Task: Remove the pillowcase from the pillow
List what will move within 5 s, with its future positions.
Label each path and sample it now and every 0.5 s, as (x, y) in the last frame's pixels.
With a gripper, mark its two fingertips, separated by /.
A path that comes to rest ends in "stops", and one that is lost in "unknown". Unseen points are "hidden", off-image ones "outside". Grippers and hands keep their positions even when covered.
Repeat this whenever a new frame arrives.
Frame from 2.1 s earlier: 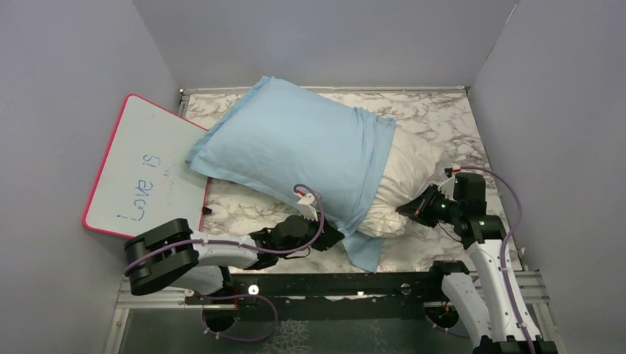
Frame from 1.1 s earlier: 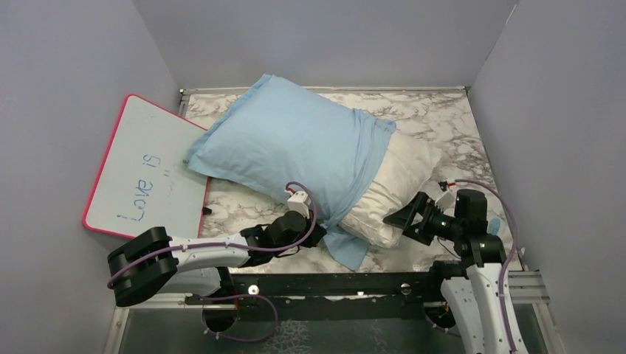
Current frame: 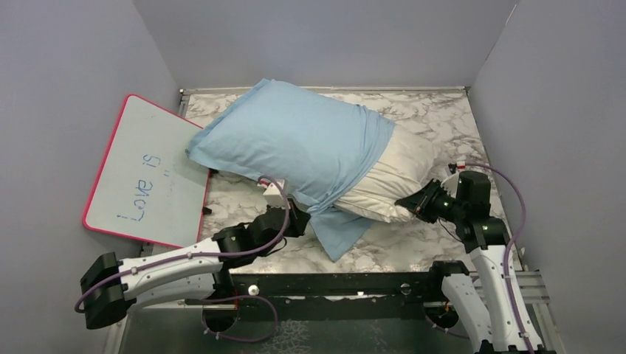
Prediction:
light blue pillowcase: (294, 150) (297, 154) (297, 154) (294, 153) (289, 153) (289, 153) (288, 152) (285, 153) (285, 159) stops
robot's left gripper: (308, 215)/(308, 215) (313, 204)/(332, 212) (335, 197)/(337, 197) (298, 188)/(298, 188) (295, 201)/(313, 205) (302, 212)/(320, 215) (310, 195)/(310, 195) (284, 191)/(284, 191) (291, 200)/(307, 201) (302, 218)/(317, 220) (321, 231)/(337, 236)
robot's right gripper: (399, 202)/(400, 203) (395, 218)/(396, 219) (396, 219)/(396, 220) (399, 211)/(400, 212) (403, 210)/(404, 211) (402, 210)/(403, 211) (405, 208)/(406, 209) (405, 207)/(406, 208) (406, 212)/(407, 213) (404, 215)/(405, 216) (401, 217)/(402, 218)

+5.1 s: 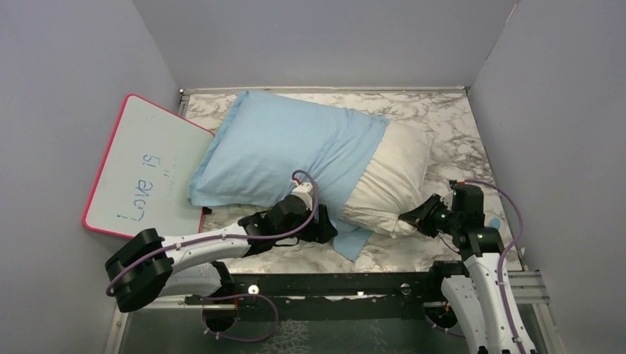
white pillow: (321, 163) (319, 161) (320, 163) (322, 167) (322, 171) (324, 177) (324, 178) (322, 177) (323, 178) (327, 179) (330, 179)
robot's left gripper: (321, 228)/(337, 232) (318, 210)/(318, 210) (309, 215)/(309, 215) (322, 230)/(322, 230) (313, 226)/(328, 231) (344, 139)/(369, 152) (372, 122)/(390, 135) (378, 127)/(378, 127) (375, 127)/(375, 127) (375, 125)/(375, 125) (329, 109)/(329, 109)
robot's right gripper: (401, 217)/(402, 218) (405, 214)/(406, 215) (410, 213)/(411, 214) (422, 181)/(439, 195) (383, 161)/(393, 171) (380, 207)/(385, 212) (378, 210)/(384, 216) (386, 194)/(396, 203) (425, 136)/(450, 153) (424, 147)/(424, 147) (433, 148)/(433, 148)

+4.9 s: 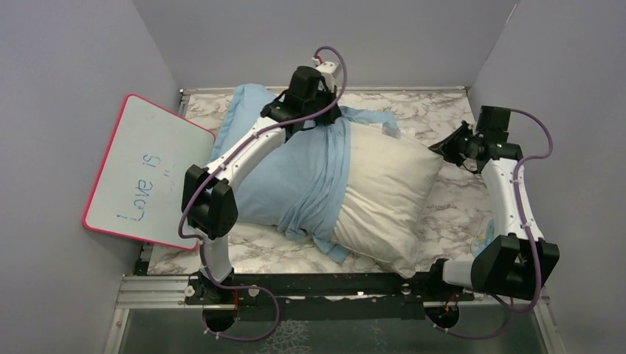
white pillow: (330, 179) (330, 178) (329, 177) (325, 175) (325, 175) (324, 174) (322, 172) (320, 171) stops
robot's left gripper: (338, 111)/(338, 111) (335, 110)/(335, 110) (332, 112)/(341, 114) (303, 117)/(324, 122) (312, 157)/(312, 157) (263, 144)/(263, 144) (261, 158)/(281, 158) (287, 217)/(304, 220) (287, 213)/(303, 212) (293, 208)/(294, 208) (294, 212)/(294, 212)
robot's right gripper: (433, 149)/(433, 149) (432, 125)/(447, 137) (365, 147)/(381, 150) (380, 151)/(399, 156) (379, 194)/(397, 198) (383, 197)/(406, 208) (380, 188)/(402, 198) (376, 199)/(393, 209) (378, 202)/(394, 211) (415, 199)/(432, 216) (387, 232)/(394, 238)

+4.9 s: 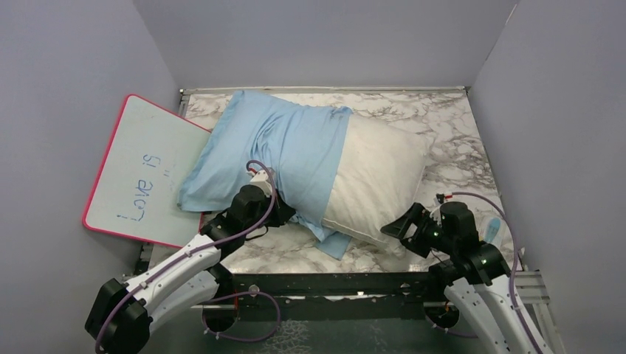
light blue pillowcase: (269, 162) (268, 165) (275, 169) (264, 164) (255, 163) (260, 164) (266, 165) (276, 165) (281, 165) stops
white pillow: (317, 170) (320, 161) (325, 165) (314, 164) (304, 166) (309, 165) (316, 163) (326, 161) stops
robot's left gripper: (295, 211)/(295, 211) (282, 201)/(282, 201) (264, 206)/(284, 202) (267, 197)/(267, 197) (247, 193)/(247, 193) (261, 199)/(261, 199) (267, 195)/(267, 195) (261, 197)/(278, 194) (286, 193)/(305, 196) (307, 219)/(322, 221) (307, 217)/(320, 214)
robot's right gripper: (383, 229)/(398, 241) (417, 195)/(417, 195) (420, 195)/(423, 197) (420, 196)/(422, 197) (411, 185)/(427, 194) (372, 223)/(387, 232) (411, 184)/(411, 184) (417, 185)/(417, 185) (410, 192)/(411, 193) stops

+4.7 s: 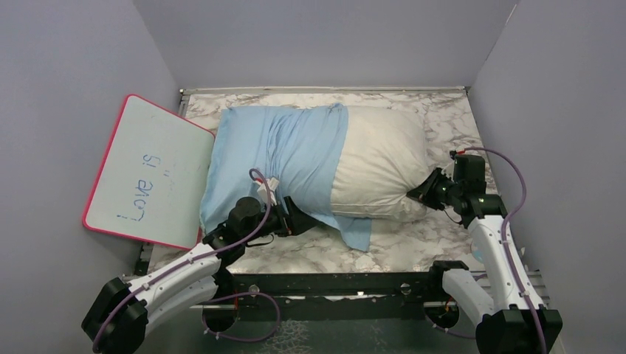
robot's left gripper: (305, 221)/(318, 220) (312, 215)/(325, 212) (311, 217)/(325, 213) (312, 218)/(324, 216) (312, 218)/(324, 216) (314, 220)/(327, 218) (337, 222)/(350, 222) (334, 220)/(348, 218) (333, 223)/(340, 222) (324, 219)/(335, 218) (319, 216)/(335, 214)
robot's right gripper: (410, 194)/(410, 195) (407, 188)/(416, 194) (396, 201)/(410, 210) (395, 208)/(407, 220) (388, 209)/(397, 219) (385, 213)/(395, 221) (386, 209)/(398, 223) (391, 190)/(400, 209) (378, 197)/(378, 197) (361, 200)/(375, 211) (368, 197)/(369, 198)

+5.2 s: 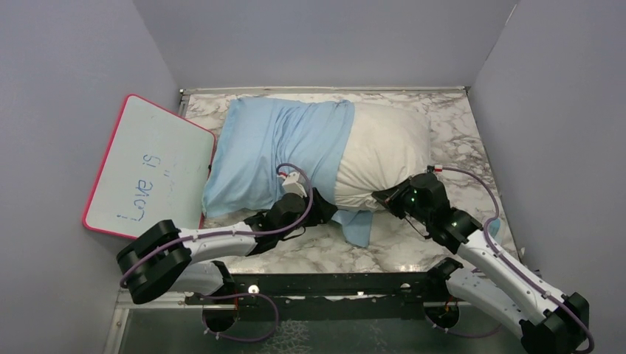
light blue pillowcase: (280, 160) (284, 164) (296, 175) (296, 176) (291, 177) (286, 177) stops
white pillow: (332, 156) (339, 157) (351, 168) (353, 170) (355, 171) (357, 173) (359, 177) (359, 182) stops
robot's left gripper: (324, 209)/(336, 207) (308, 205)/(308, 205) (288, 215)/(298, 215) (307, 171)/(330, 178) (305, 160)/(307, 161) (305, 176)/(306, 177) (296, 182)/(307, 185) (313, 112)/(338, 120) (333, 129)/(345, 133) (342, 126)/(342, 126) (339, 121)/(339, 121)
robot's right gripper: (375, 193)/(375, 193) (396, 186)/(396, 186) (408, 200)/(408, 200) (401, 210)/(401, 210) (404, 209)/(404, 209) (398, 185)/(416, 194) (358, 151)/(375, 154) (356, 185)/(364, 188) (357, 189)/(364, 191) (364, 179)/(380, 186) (400, 106)/(430, 122)

